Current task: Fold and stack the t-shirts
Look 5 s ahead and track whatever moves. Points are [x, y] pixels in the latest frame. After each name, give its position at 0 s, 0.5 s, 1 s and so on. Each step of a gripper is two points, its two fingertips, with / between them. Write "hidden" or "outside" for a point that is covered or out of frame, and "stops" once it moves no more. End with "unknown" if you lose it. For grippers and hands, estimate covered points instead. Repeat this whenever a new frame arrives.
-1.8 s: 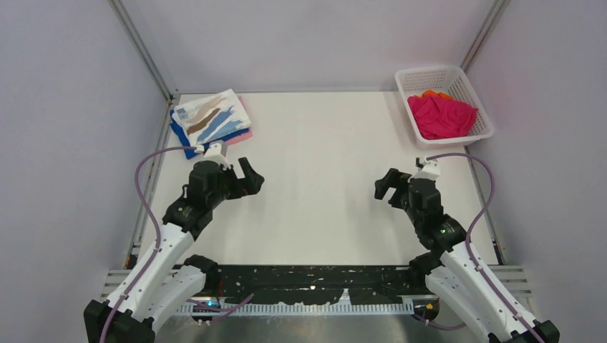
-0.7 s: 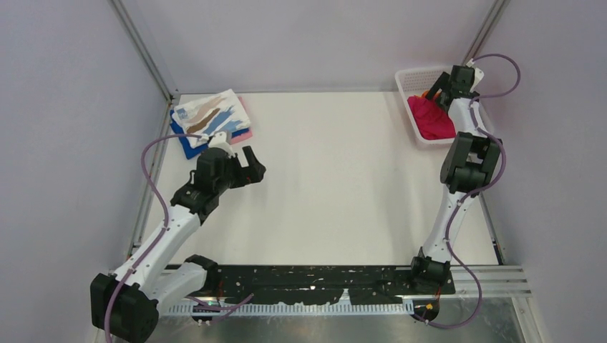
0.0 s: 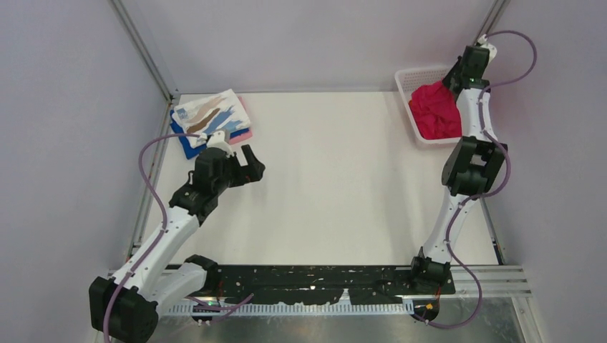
magenta t-shirt: [440, 111] [442, 50] [317, 110] [309, 175] [308, 190] [308, 190] [309, 186] [309, 173] [324, 194] [317, 202] [307, 204]
robot's left gripper: [238, 170]/[263, 165] [234, 168]/[259, 164] [216, 182]/[241, 172] [214, 203]/[239, 190] [232, 223]/[256, 211] [253, 219]/[268, 212] [266, 210]/[267, 210] [226, 158]/[227, 158] [163, 168]/[163, 168] [197, 137]/[198, 137] [220, 146]/[245, 136]
robot's right gripper: [447, 80]/[449, 81] [461, 6]/[463, 7] [334, 61]/[335, 60] [360, 160]/[381, 166] [367, 164]/[390, 167] [351, 171]/[373, 173] [361, 168]/[361, 168] [388, 132]/[389, 132] [470, 131]/[471, 131] [460, 103]/[461, 102] [358, 119]/[383, 117]

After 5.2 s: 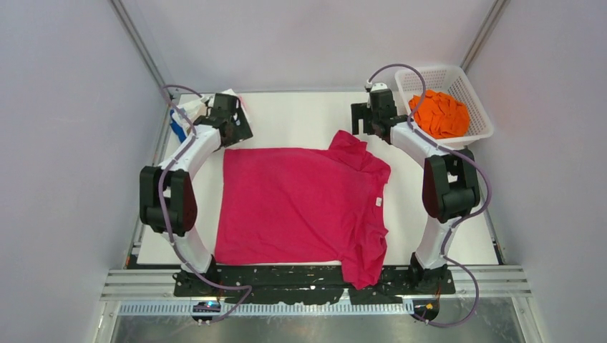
robot's left gripper: [221, 147]/[246, 137] [243, 171]/[268, 162] [249, 183]/[272, 174] [250, 184]/[273, 175] [250, 184]/[273, 176] [249, 183]/[273, 175] [250, 183]/[272, 173] [248, 179]/[270, 168] [245, 176]/[266, 164] [244, 182]/[265, 170] [246, 181]/[267, 170]
robot's right gripper: [355, 127]/[380, 125] [350, 137]/[372, 136] [355, 150]/[367, 150] [360, 142]/[361, 142] [351, 113]/[358, 109] [359, 131]/[383, 129] [357, 163]/[379, 168] [363, 144]/[385, 151] [368, 135]/[391, 140] [373, 185]/[396, 194] [367, 177]/[388, 186]

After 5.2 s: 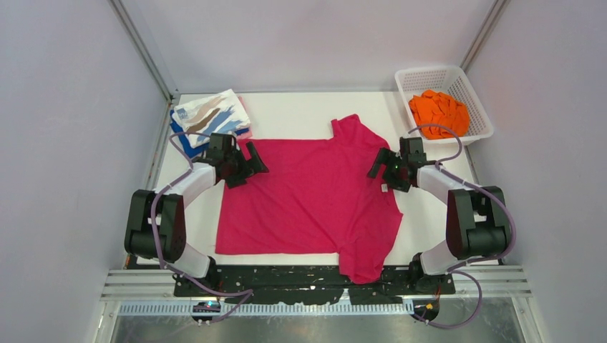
magenta t-shirt: [311, 197] [314, 197] [314, 197] [314, 197] [315, 197] [318, 197] [319, 197] [319, 197] [319, 196] [321, 191] [323, 185]
robot's left gripper: [246, 181]/[267, 170] [245, 183]/[266, 171] [245, 183]/[266, 172] [245, 182]/[266, 170] [245, 183]/[266, 171] [245, 184]/[266, 172] [244, 179]/[266, 168] [249, 174]/[272, 164] [254, 171]/[276, 160] [257, 161]/[277, 149] [259, 152]/[279, 140]
robot's right gripper: [369, 176]/[390, 186] [382, 183]/[405, 194] [376, 159]/[399, 167] [367, 163]/[390, 170] [365, 163]/[389, 168] [383, 164]/[407, 169] [378, 161]/[403, 164] [363, 158]/[389, 161] [355, 157]/[379, 161] [356, 142]/[378, 147] [358, 137]/[381, 142]

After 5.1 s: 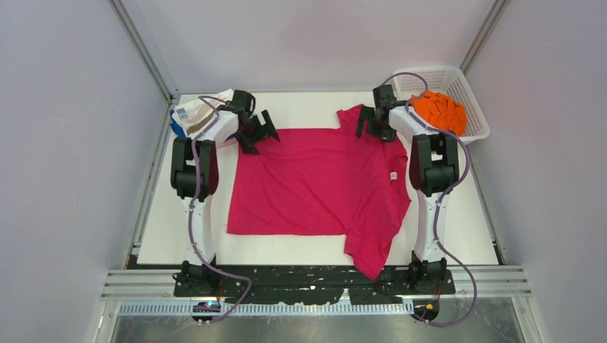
robot's left gripper: [259, 152]/[279, 140] [252, 165]/[275, 155] [251, 188]/[274, 179] [253, 187]/[276, 178] [254, 189]/[277, 180] [253, 190]/[276, 181] [251, 189]/[274, 180] [222, 240]/[246, 225] [225, 241]/[237, 230] [236, 228]/[237, 228] [229, 228]/[229, 227]
robot's right gripper: [358, 137]/[381, 141] [373, 165]/[399, 171] [393, 197]/[417, 210] [405, 203]/[416, 210] [405, 204]/[406, 205] [415, 202]/[421, 206] [407, 179]/[432, 192] [394, 173]/[416, 184] [394, 174]/[417, 185] [396, 175]/[419, 187] [359, 211]/[385, 209]

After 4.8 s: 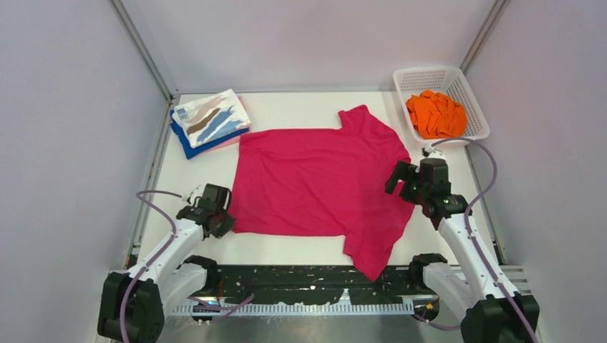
magenta t-shirt: [326, 185] [326, 185] [326, 185] [326, 185] [323, 187] [321, 183] [321, 177] [319, 169] stops
robot's left gripper: [229, 227]/[230, 227] [229, 226]/[229, 226] [230, 225]/[231, 225] [230, 226]/[231, 225] [225, 235]/[225, 234] [230, 227]/[231, 226] [232, 200]/[233, 200] [232, 182]/[232, 182] [228, 179]/[228, 179] [223, 180]/[239, 166] [222, 178]/[244, 162]
robot's right gripper: [385, 185]/[411, 193] [353, 246]/[375, 236] [358, 272]/[373, 263] [366, 270]/[367, 270] [376, 276]/[377, 276] [365, 241]/[366, 241] [366, 198]/[367, 198] [370, 168]/[371, 167] [375, 148]/[376, 148] [373, 149]/[376, 147] [360, 151]/[385, 148]

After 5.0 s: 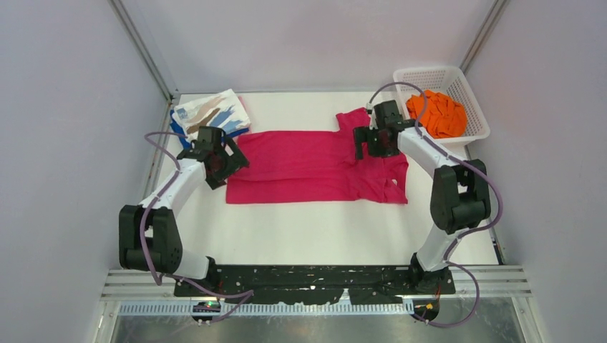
robot's left gripper: [225, 182]/[247, 166] [238, 179]/[259, 164] [234, 162]/[255, 148] [235, 176]/[256, 163] [235, 180]/[256, 167] [238, 179]/[260, 166] [246, 183]/[267, 171] stops
robot's right gripper: [356, 159]/[380, 156] [335, 163]/[356, 164] [327, 139]/[348, 141] [338, 155]/[360, 157] [329, 154]/[350, 156] [337, 146]/[360, 148] [391, 197]/[412, 205] [392, 196]/[407, 203] [408, 202]/[410, 203] [416, 205]/[430, 213] [404, 182]/[427, 195]

